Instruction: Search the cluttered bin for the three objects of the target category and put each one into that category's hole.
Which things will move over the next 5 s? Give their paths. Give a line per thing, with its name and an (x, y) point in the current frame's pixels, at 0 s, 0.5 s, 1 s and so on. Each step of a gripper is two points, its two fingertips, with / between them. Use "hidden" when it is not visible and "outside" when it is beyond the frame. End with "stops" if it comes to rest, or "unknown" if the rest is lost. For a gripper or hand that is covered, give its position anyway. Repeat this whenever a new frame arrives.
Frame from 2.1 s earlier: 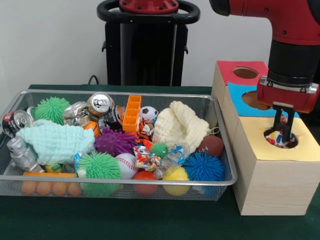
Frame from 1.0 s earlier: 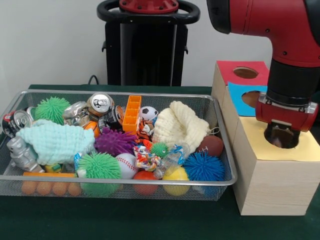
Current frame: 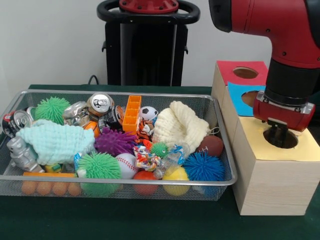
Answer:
gripper: (268, 152)/(267, 152) (268, 150)/(268, 150) (279, 132)/(279, 132) (289, 119)/(289, 119) (282, 112)/(282, 112) (256, 114)/(256, 114) (211, 120)/(211, 120) (193, 127)/(180, 122) (192, 133)/(173, 125) (200, 143)/(179, 135) (209, 140)/(188, 133)

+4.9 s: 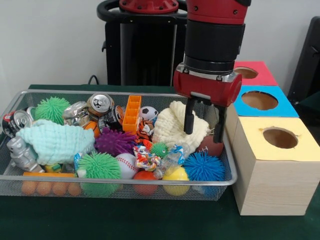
gripper: (208, 140)/(186, 133) (206, 140)/(184, 133) (203, 136)/(180, 130) (179, 134)/(156, 127) (156, 136)/(132, 129) (155, 142)/(132, 135) (158, 147)/(135, 140) (159, 152)/(138, 145) (160, 157)/(140, 149) (160, 161)/(140, 154) (166, 156)/(147, 149)

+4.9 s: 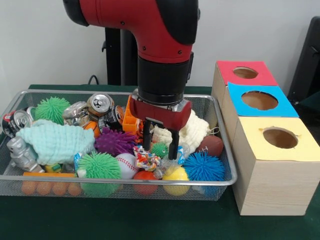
crumpled colorful paper: (146, 159) (146, 159) (146, 159) (146, 159) (147, 160) (147, 161) (147, 161) (146, 163) (149, 161) (159, 158) (178, 150)
crushed plastic bottle with blue label: (173, 160) (173, 160) (173, 160) (173, 160) (173, 158) (173, 158) (172, 159) (170, 160) (172, 160) (182, 162) (195, 166)
gripper: (164, 157)/(145, 150) (165, 149)/(146, 143) (154, 146)/(137, 139) (148, 148)/(130, 141) (147, 162)/(129, 155) (148, 164)/(130, 158) (147, 163)/(130, 157) (140, 158)/(140, 158) (141, 158)/(141, 158) (150, 153)/(150, 153) (171, 146)/(171, 146)

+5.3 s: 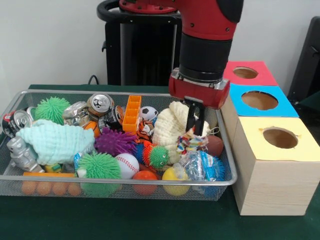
crumpled colorful paper: (191, 142) (210, 128) (226, 114) (239, 103) (271, 101) (280, 114) (281, 125) (281, 133) (284, 136) (285, 139) (284, 140)
gripper: (182, 140)/(182, 140) (204, 118)/(204, 118) (218, 100)/(218, 100) (228, 88)/(228, 88) (258, 83)/(258, 83) (275, 91)/(275, 91) (271, 108)/(271, 108) (271, 116)/(271, 116) (279, 122)/(279, 122) (286, 129)/(286, 129) (284, 135)/(284, 135)

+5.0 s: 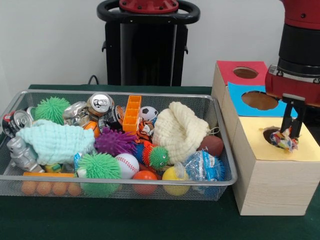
gripper: (284, 135)/(284, 135) (281, 135)/(281, 135) (275, 137)/(274, 137) (278, 142)/(255, 135) (272, 143)/(250, 136) (271, 135)/(248, 128) (247, 124)/(223, 116) (203, 116)/(182, 108) (170, 114)/(152, 105) (148, 110)/(129, 102) (130, 110)/(111, 102)

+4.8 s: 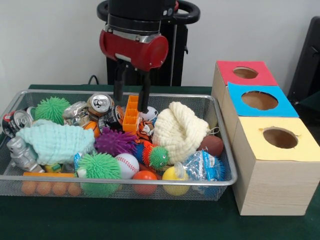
silver toy robot: (24, 155) (24, 155) (24, 155) (24, 155) (24, 155) (24, 155) (24, 155) (24, 155) (24, 155) (22, 156) (19, 161)
gripper: (141, 108)/(122, 100) (124, 112)/(106, 104) (112, 120)/(95, 112) (102, 129)/(85, 121) (92, 136)/(76, 128) (79, 136)/(63, 129) (77, 139)/(62, 132) (84, 149)/(69, 141) (88, 150)/(73, 144) (85, 148)/(70, 141) (71, 141)/(71, 141)

